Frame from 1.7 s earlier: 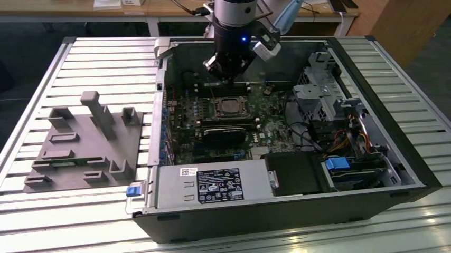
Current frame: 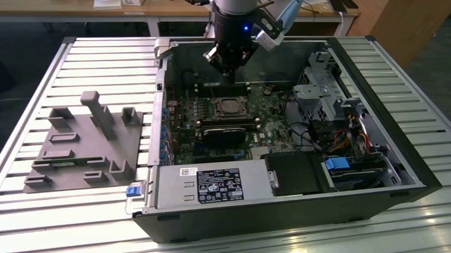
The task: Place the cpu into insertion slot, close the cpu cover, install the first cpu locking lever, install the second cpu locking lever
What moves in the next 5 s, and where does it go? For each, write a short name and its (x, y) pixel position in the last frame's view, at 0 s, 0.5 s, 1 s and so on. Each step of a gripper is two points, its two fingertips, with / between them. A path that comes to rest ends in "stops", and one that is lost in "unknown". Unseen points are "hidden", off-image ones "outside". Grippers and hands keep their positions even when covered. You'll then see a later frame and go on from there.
gripper: (229, 86)/(228, 86) (231, 77)/(231, 77) (234, 67)/(234, 67) (235, 65)/(235, 65) (235, 65)/(235, 65) (234, 66)/(234, 66) (232, 66)/(231, 66) (231, 67)/(230, 67) (230, 67)/(230, 67) stops

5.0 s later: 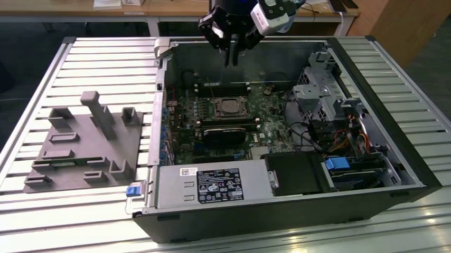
gripper: (231, 70)/(228, 70) (233, 71)/(227, 71) (233, 71)/(226, 71) (235, 72)/(225, 72) (233, 73)/(227, 73) (232, 74)/(227, 74) (232, 76)/(227, 76) (230, 77)/(227, 77) (231, 78)/(226, 78) stops

